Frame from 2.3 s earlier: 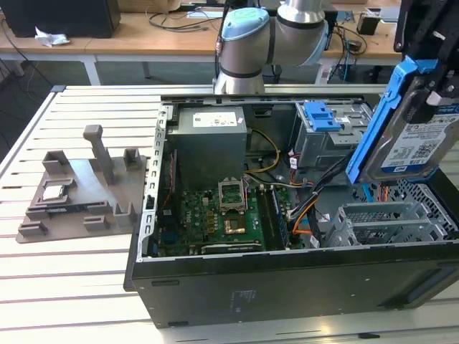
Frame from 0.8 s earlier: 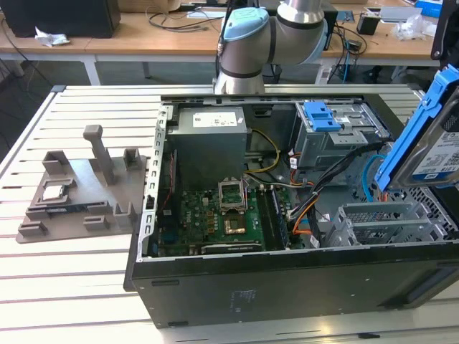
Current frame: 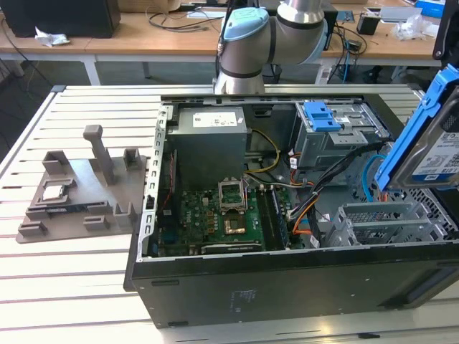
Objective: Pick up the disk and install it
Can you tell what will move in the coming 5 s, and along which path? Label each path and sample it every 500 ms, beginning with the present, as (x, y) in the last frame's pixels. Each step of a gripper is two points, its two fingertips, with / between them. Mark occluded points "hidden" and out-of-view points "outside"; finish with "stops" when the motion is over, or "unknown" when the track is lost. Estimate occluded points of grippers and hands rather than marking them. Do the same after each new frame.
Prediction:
hard disk in blue caddy: (450, 130) (449, 130) (444, 134) (436, 144) (434, 151) (432, 152) (428, 155) (424, 160) (419, 164) (413, 169) (407, 173)
black two-finger gripper: (449, 122)/(453, 129) (449, 122)/(453, 129) (443, 126)/(447, 133) (435, 136)/(439, 143) (431, 144)/(436, 151) (429, 146)/(433, 153) (425, 149)/(429, 156) (420, 153)/(424, 160) (415, 157)/(419, 164) (409, 161)/(413, 168) (402, 165)/(407, 172)

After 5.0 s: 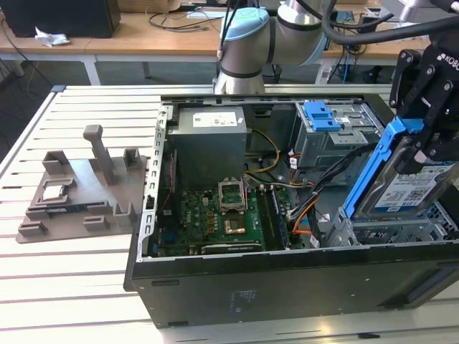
hard disk in blue caddy: (407, 173) (403, 179) (399, 185) (396, 188) (395, 190) (382, 210) (371, 229) stops
black two-finger gripper: (402, 165)/(407, 172) (398, 171)/(403, 178) (394, 177)/(398, 184) (392, 181)/(396, 188) (390, 183)/(394, 190) (384, 175)/(395, 193) (382, 168)/(395, 192) (385, 175)/(392, 188) (387, 180)/(389, 185) (391, 180)/(393, 185) (395, 181)/(397, 186)

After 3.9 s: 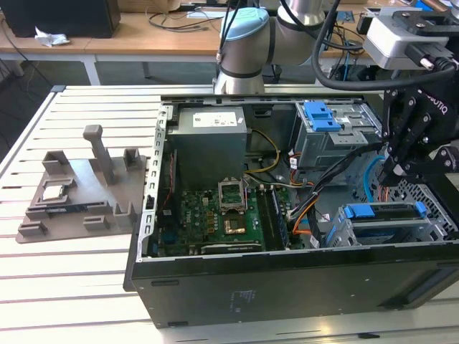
black two-finger gripper: (387, 180)/(389, 185) (390, 180)/(392, 185) (394, 181)/(396, 186) (398, 181)/(400, 186) (402, 181)/(404, 186) (406, 182)/(408, 187) (409, 183)/(411, 188) (410, 183)/(412, 188) (409, 182)/(414, 190) (408, 180)/(417, 193) (407, 178)/(419, 197)

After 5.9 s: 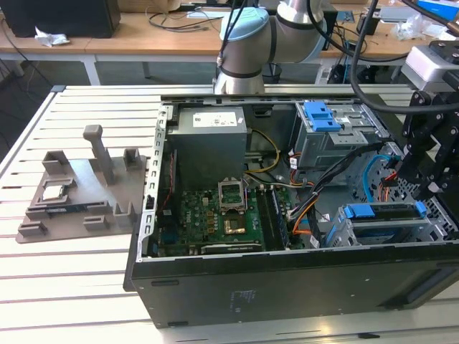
black two-finger gripper: (405, 177)/(422, 199) (406, 166)/(421, 189) (406, 161)/(419, 182) (406, 165)/(416, 182) (406, 168)/(413, 181) (406, 172)/(411, 180) (406, 176)/(409, 181) (408, 179)/(411, 184) (408, 187)/(411, 192) (407, 194)/(410, 199) (405, 197)/(408, 202)

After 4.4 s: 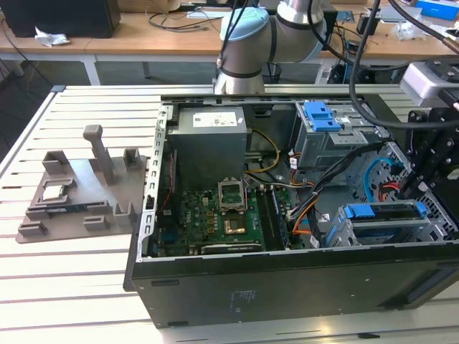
black two-finger gripper: (407, 193)/(410, 199) (405, 197)/(408, 202) (404, 200)/(406, 205) (402, 202)/(405, 207) (400, 204)/(403, 209) (400, 205)/(403, 210) (402, 202)/(405, 207) (408, 193)/(411, 198) (414, 184)/(417, 189) (419, 178)/(422, 183) (421, 176)/(424, 181)

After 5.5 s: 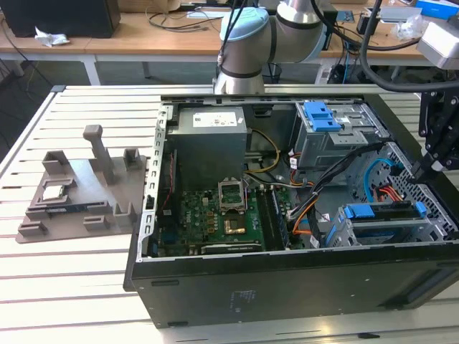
blue SATA data cable: (377, 176) (377, 176) (377, 176) (377, 176) (378, 176) (377, 180) (376, 185) (375, 187) stops
black two-finger gripper: (421, 176)/(424, 181) (417, 168)/(428, 185) (410, 162)/(426, 185) (398, 158)/(413, 180) (395, 161)/(408, 180) (395, 173)/(404, 186) (396, 190)/(399, 195) (393, 195)/(396, 200) (392, 199)/(395, 204) stops

